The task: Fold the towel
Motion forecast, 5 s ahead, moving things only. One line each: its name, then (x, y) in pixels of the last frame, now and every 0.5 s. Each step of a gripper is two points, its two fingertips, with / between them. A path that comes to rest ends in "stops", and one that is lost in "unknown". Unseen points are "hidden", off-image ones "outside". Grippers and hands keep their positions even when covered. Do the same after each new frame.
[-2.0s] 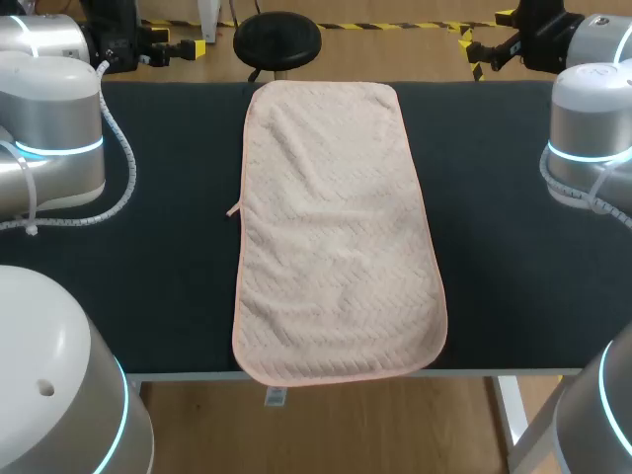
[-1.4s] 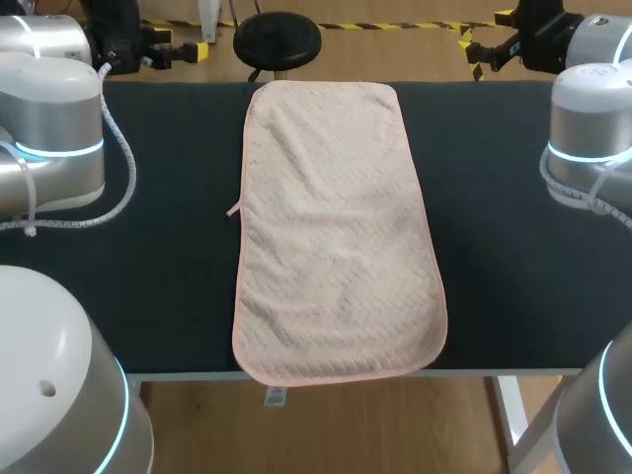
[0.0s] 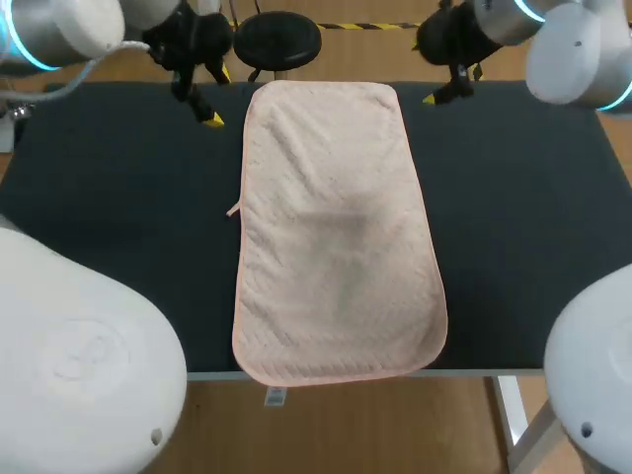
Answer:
pink towel: (336, 235) (336, 235) (336, 235) (336, 235) (336, 235) (336, 235) (336, 235) (336, 235) (336, 234) (335, 231) (335, 211)
robot's left gripper: (228, 86)/(222, 122) (239, 110)/(234, 143) (251, 137)/(248, 168) (247, 134)/(244, 165) (257, 143)/(255, 174) (265, 164)/(264, 193) (262, 174)/(261, 205) (262, 181)/(261, 211) (263, 191)/(262, 202) (261, 191)/(261, 192) (254, 138)/(255, 139)
robot's right gripper: (425, 101)/(414, 56) (418, 136)/(410, 97) (418, 162)/(409, 125) (414, 154)/(405, 117) (415, 170)/(411, 135) (411, 183)/(408, 151) (405, 197)/(401, 167) (403, 203)/(399, 173) (403, 199)/(400, 179) (406, 190)/(406, 189) (411, 137)/(411, 136)

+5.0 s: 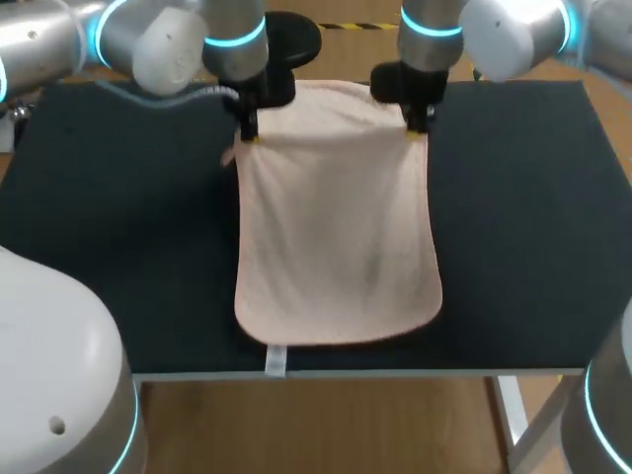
pink towel: (335, 211) (332, 128) (334, 41) (333, 64) (333, 86) (333, 109) (335, 140) (337, 172) (339, 191) stops
robot's left gripper: (254, 138)/(255, 139) (246, 26)/(246, 27) outside outside (238, 29)/(238, 30) (237, 59)/(237, 60) (249, 118)/(250, 118) (260, 155)/(260, 156) (263, 163)/(263, 164) (269, 132)/(264, 153) (240, 121)/(235, 153)
robot's right gripper: (411, 137)/(411, 136) (420, 26)/(420, 25) outside outside (429, 22)/(429, 21) (436, 48)/(436, 47) (430, 109)/(430, 108) (419, 150)/(419, 149) (415, 157)/(415, 156) (416, 152)/(420, 126) (416, 150)/(418, 111)

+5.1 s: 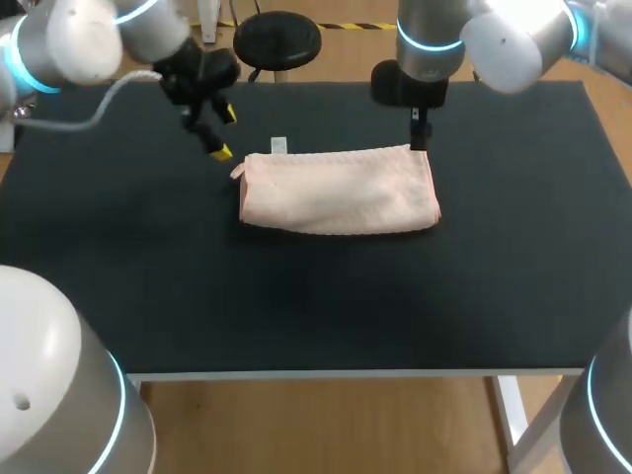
robot's left gripper: (235, 125)/(231, 156) (221, 129)/(215, 163) stops
robot's right gripper: (416, 152)/(418, 113) (417, 156)/(411, 117) (413, 135)/(412, 97) (440, 133)/(450, 105) (434, 128)/(447, 113) (432, 146)/(445, 147) (429, 160)/(445, 172) (422, 174)/(439, 187) (413, 174)/(428, 188) (399, 175)/(413, 191) (395, 176)/(409, 191)

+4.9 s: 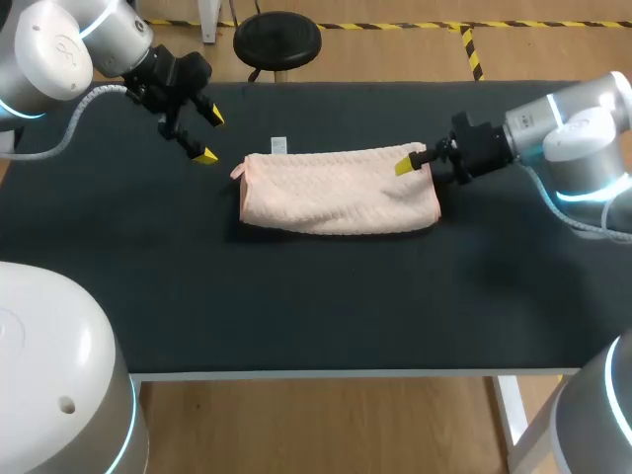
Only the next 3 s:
pink towel: (339, 191) (339, 190) (329, 184) (308, 181) (289, 185) (283, 193) (283, 193)
robot's right gripper: (394, 174)/(408, 191) (397, 181)/(403, 186) (375, 159)/(376, 160) (312, 152)/(314, 153) (275, 166)/(277, 167) (241, 173)/(256, 184) (266, 156)/(284, 162)

